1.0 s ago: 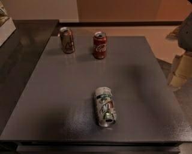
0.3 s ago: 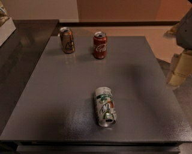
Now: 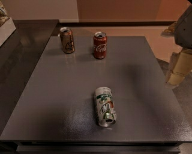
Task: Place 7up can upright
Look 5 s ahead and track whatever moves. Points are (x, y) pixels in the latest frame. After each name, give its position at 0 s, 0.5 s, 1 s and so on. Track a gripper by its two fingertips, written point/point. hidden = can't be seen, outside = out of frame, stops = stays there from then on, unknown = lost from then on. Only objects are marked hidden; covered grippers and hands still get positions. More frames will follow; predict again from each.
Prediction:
white and green 7up can: (105, 107) (105, 107) (105, 107) (105, 107) (105, 107) (105, 107) (105, 107) (105, 107) (105, 107) (106, 107) (109, 106)
robot gripper: (161, 34)/(170, 88) (147, 34)/(164, 89) (114, 37)/(149, 92) (101, 56)/(147, 98) (87, 74)/(144, 104) (84, 92)/(145, 103) (82, 107)/(141, 101) (81, 112)/(139, 102) (80, 114)/(137, 104) (89, 112)/(130, 107) (96, 112)/(124, 108)

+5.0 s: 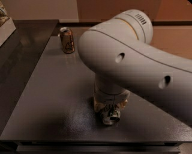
white and green 7up can: (109, 106) (102, 98) (98, 88) (97, 78) (96, 74) (95, 73) (94, 72) (91, 72) (89, 73) (88, 73) (88, 75)
robot gripper: (96, 112)/(124, 108) (89, 100)/(115, 102) (87, 88)/(108, 95) (87, 75)/(103, 88) (87, 69)/(98, 84) (88, 67)/(93, 82) (88, 66)/(88, 80) (86, 66)/(86, 79) (85, 67)/(84, 79) (84, 68)/(83, 80) (86, 69)/(85, 82)

